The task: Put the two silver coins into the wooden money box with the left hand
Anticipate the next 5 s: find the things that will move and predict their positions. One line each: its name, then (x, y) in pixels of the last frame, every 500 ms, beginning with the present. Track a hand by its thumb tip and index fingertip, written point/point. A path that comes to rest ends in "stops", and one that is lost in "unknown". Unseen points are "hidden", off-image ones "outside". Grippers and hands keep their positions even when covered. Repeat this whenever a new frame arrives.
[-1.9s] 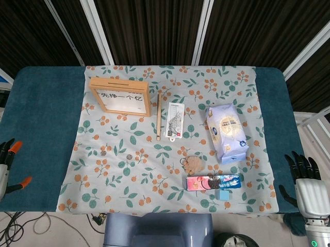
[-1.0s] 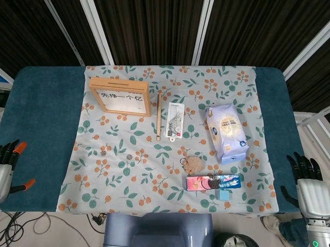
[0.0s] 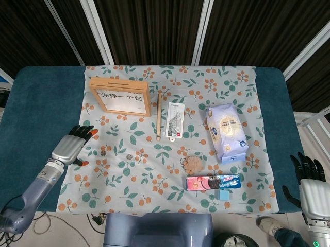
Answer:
left robot hand: (88, 163)/(98, 130) (95, 159)/(104, 131) (98, 158)/(106, 132) (101, 158)/(108, 133) (103, 157)/(110, 132) (102, 156)/(109, 132) (102, 155)/(109, 131) (103, 156)/(109, 133) (103, 156)/(108, 137) (103, 156)/(105, 145) (103, 155)/(104, 150)

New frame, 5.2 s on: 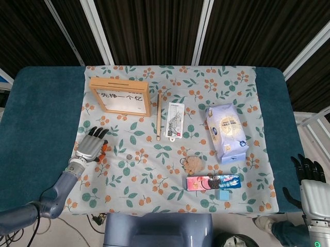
silver coin: (103, 153) (102, 152) (100, 143) (104, 118) (112, 94) (113, 80) (116, 80) (119, 83) (121, 83) stops
left robot hand: (104, 155)/(103, 151) (102, 153)/(101, 151) (100, 143)/(100, 141) (104, 119)/(103, 117) (112, 95)/(112, 93) (113, 81)/(113, 79) (116, 81)/(116, 79) (119, 84)/(119, 81) (121, 84)/(121, 82) stops
right robot hand: (284, 188)/(291, 157) (284, 188)/(292, 157) (286, 188)/(294, 157) (288, 188)/(297, 157) (290, 187)/(302, 157) (294, 186)/(307, 157) stops

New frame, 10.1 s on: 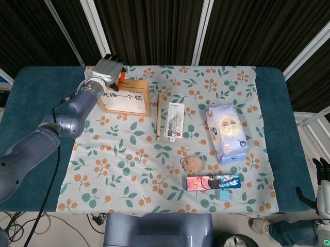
silver coin: (121, 83) (135, 108) stops
left robot hand: (121, 84)/(121, 82) (122, 84)/(123, 78) (116, 98)/(117, 91) (111, 141)/(114, 131) (126, 157)/(130, 147) (129, 159)/(134, 148) stops
right robot hand: (298, 187)/(313, 158) (298, 188)/(314, 159) (299, 187)/(315, 159) (300, 187)/(317, 159) (302, 187)/(320, 160) stops

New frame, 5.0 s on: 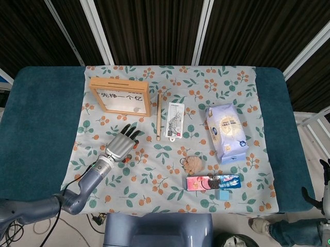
silver coin: (129, 157) (129, 157) (129, 156) (129, 156) (129, 156) (129, 156) (128, 151) (128, 146) (123, 114) (118, 91) (117, 81)
left robot hand: (129, 159)/(134, 149) (129, 159)/(133, 150) (128, 158)/(130, 153) (128, 157)/(129, 153) (128, 157)/(129, 154) (128, 157)/(129, 154) (128, 152)/(129, 150) (127, 147)/(128, 145) (123, 115)/(123, 112) (118, 92)/(118, 90) (117, 82)/(117, 79)

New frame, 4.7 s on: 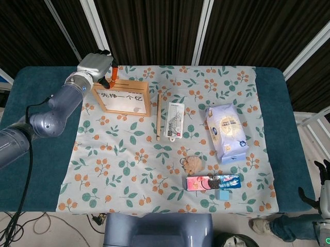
silver coin: (114, 81) (119, 80) (120, 81) (121, 81) (124, 81) (123, 81) (120, 80) stops
left robot hand: (114, 82)/(114, 80) (119, 81)/(119, 79) (119, 82)/(120, 79) (121, 82)/(121, 80) (123, 82)/(124, 80) (123, 82)/(123, 80) (120, 81)/(121, 79) stops

